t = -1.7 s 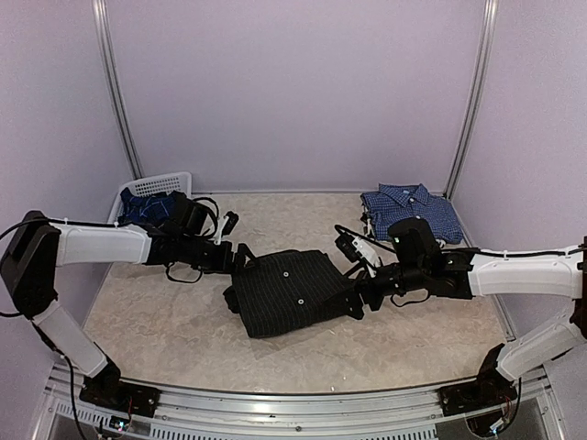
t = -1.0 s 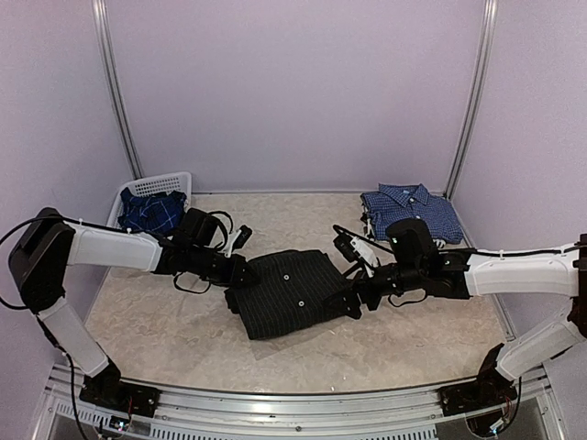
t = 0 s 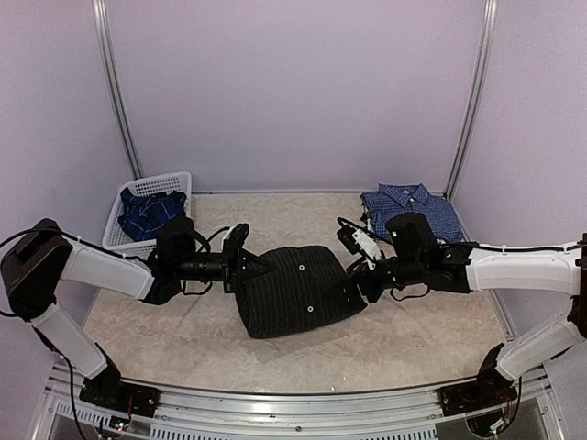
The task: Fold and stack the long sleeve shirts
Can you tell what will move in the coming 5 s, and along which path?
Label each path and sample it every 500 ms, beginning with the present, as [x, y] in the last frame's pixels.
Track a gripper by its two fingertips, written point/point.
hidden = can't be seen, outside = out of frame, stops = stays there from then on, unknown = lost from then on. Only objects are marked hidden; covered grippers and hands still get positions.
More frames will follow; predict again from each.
black pinstriped shirt: [295, 291] [291, 288] [287, 286] [286, 285] [286, 285] [294, 288] [298, 295] [302, 303] [302, 310] stops
robot's left gripper: [273, 268]/[273, 268] [253, 259]/[256, 253] [234, 274]/[249, 262] [226, 264]/[245, 252] [235, 263]/[250, 258] [258, 271]/[258, 271] [292, 273]/[292, 273] [285, 306]/[285, 307] [286, 326]/[286, 328] [284, 336]/[283, 339] [283, 334]/[283, 336]
robot's right gripper: [327, 293]/[347, 272] [326, 294]/[347, 273] [321, 289]/[343, 269] [326, 271]/[353, 260] [324, 272]/[349, 262] [328, 268]/[354, 258] [354, 248]/[375, 224] [352, 293]/[363, 261] [337, 311]/[345, 276] [329, 321]/[331, 287] [333, 333]/[331, 303]

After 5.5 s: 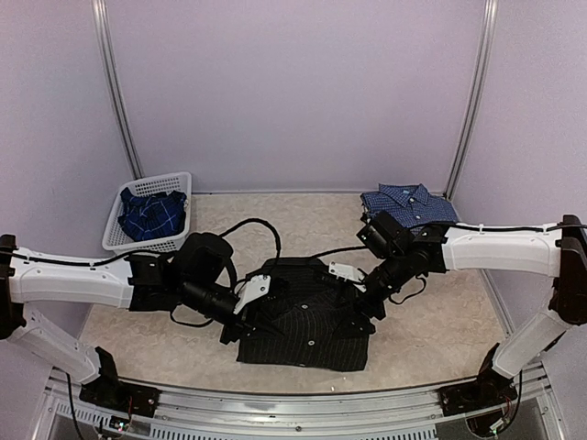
black pinstriped shirt: [304, 314] [303, 317] [305, 314] [307, 312] [299, 288] [296, 269] [293, 255] [289, 250] [285, 247] stops
robot's left gripper: [283, 333]/[283, 336] [283, 342]/[283, 344] [280, 342]/[279, 344] [281, 320]/[281, 321] [271, 280]/[271, 280] [265, 259]/[265, 259] [259, 236]/[259, 236] [247, 238]/[260, 231] [232, 223]/[252, 213] [246, 214]/[264, 216] [259, 233]/[266, 235]
robot's right gripper: [335, 336]/[335, 307] [335, 336]/[338, 308] [342, 334]/[342, 331] [350, 306]/[350, 306] [331, 267]/[331, 267] [322, 241]/[322, 241] [320, 222]/[323, 222] [333, 238]/[342, 238] [342, 231]/[358, 230] [332, 232]/[346, 230] [335, 240]/[348, 238]

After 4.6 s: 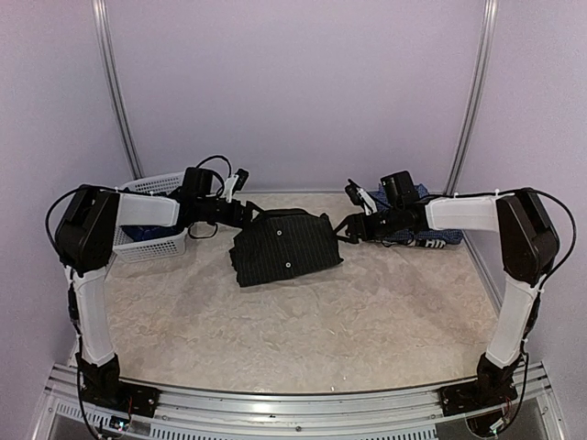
black pinstriped shirt: [285, 247] [286, 247] [291, 256] [295, 266] [297, 270] [297, 270] [297, 270] [298, 270] [299, 273] [311, 298] [317, 313]
robot's left gripper: [250, 213]/[267, 217] [262, 238]/[266, 240] [297, 276]/[300, 280] [273, 317]/[292, 355] [254, 307]/[283, 327] [239, 300]/[267, 302] [257, 306]/[269, 306] [271, 304]/[271, 304] [310, 317]/[310, 317] [329, 379]/[335, 406] [277, 324]/[300, 360]
robot's right gripper: [332, 236]/[345, 234] [336, 237]/[348, 235] [351, 232]/[367, 228] [372, 243]/[392, 238] [354, 272]/[373, 267] [343, 278]/[357, 275] [343, 279]/[356, 276] [345, 279]/[358, 276] [366, 242]/[393, 235] [369, 249]/[396, 242] [343, 283]/[369, 268]

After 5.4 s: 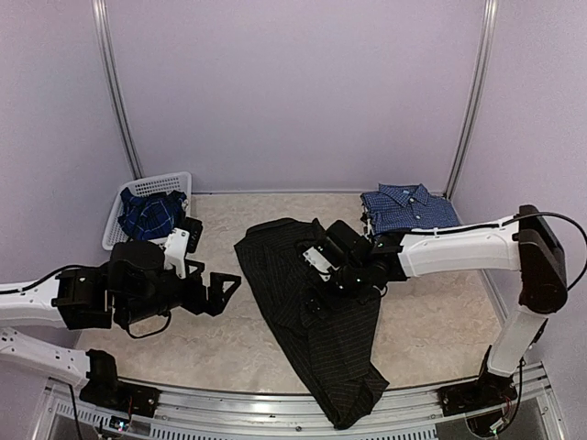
black pinstriped shirt: [317, 313] [320, 315] [323, 317] [325, 319] [327, 320] [332, 324] stops
robot's left gripper: [206, 268]/[240, 281] [199, 268]/[234, 277] [234, 276]/[268, 291] [273, 295]/[301, 313] [277, 315]/[304, 335] [273, 305]/[301, 327] [286, 312]/[308, 333] [305, 301]/[325, 310] [314, 303]/[323, 305] [324, 333]/[324, 333] [332, 371]/[337, 400]
robot's right gripper: [306, 308]/[333, 285] [330, 300]/[330, 300] [403, 317]/[410, 315] [412, 331]/[442, 331] [362, 323]/[391, 313] [396, 359]/[421, 348] [411, 366]/[440, 357] [388, 330]/[418, 324] [386, 329]/[415, 322] [388, 318]/[416, 312] [387, 319]/[414, 312]

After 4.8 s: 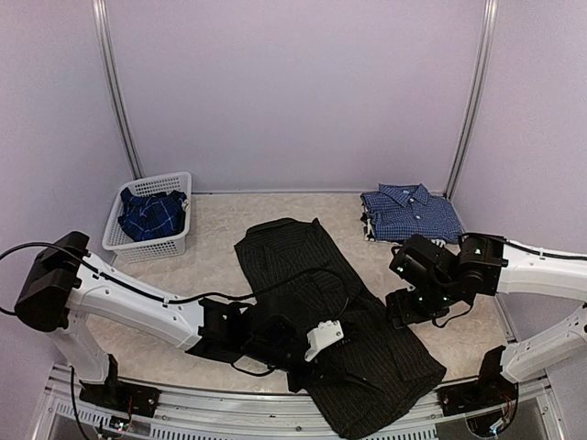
black pinstriped shirt: [334, 327] [334, 327] [334, 327] [334, 327] [334, 327] [336, 327] [336, 327] [334, 327] [334, 327] [332, 323] [319, 304]
robot's left gripper: [339, 371]/[341, 379] [319, 329]/[329, 358] [314, 260]/[333, 266] [315, 275]/[325, 278] [329, 281]/[329, 281] [380, 326]/[380, 326] [412, 350]/[415, 355] [351, 339]/[368, 363] [291, 255]/[316, 259] [281, 249]/[304, 252] [279, 225]/[300, 230]
robot's right gripper: [387, 317]/[414, 310] [382, 313]/[409, 307] [378, 310]/[404, 303] [377, 309]/[403, 303] [381, 311]/[406, 304] [412, 288]/[438, 288] [419, 288]/[446, 289] [401, 299]/[425, 298] [381, 300]/[403, 297] [375, 299]/[397, 295] [367, 296]/[387, 292]

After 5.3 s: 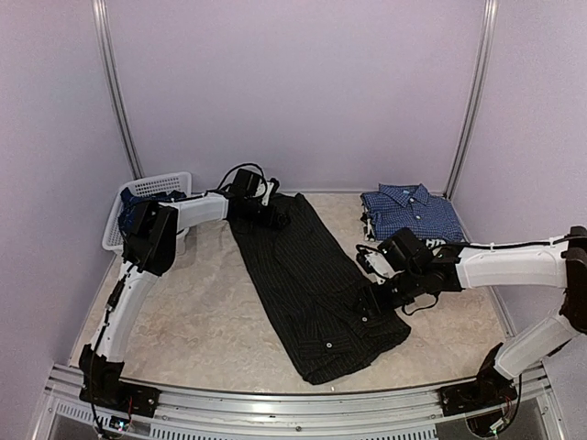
black pinstriped shirt: [310, 291] [309, 290] [297, 293] [284, 296] stops
robot's left gripper: [266, 217]/[289, 222] [246, 201]/[272, 202] [241, 223]/[268, 226] [231, 239]/[260, 250] [198, 225]/[232, 229] [206, 254]/[235, 256] [231, 315]/[260, 331] [245, 354]/[267, 379] [256, 363]/[271, 385] [267, 375]/[269, 378] [269, 372]/[269, 372]
robot's right gripper: [354, 309]/[373, 302] [349, 317]/[367, 309] [331, 335]/[348, 324] [306, 347]/[327, 330] [327, 312]/[359, 292] [354, 293]/[387, 280] [339, 322]/[365, 302] [334, 332]/[356, 309] [336, 336]/[358, 315] [340, 335]/[362, 314] [336, 344]/[355, 319]

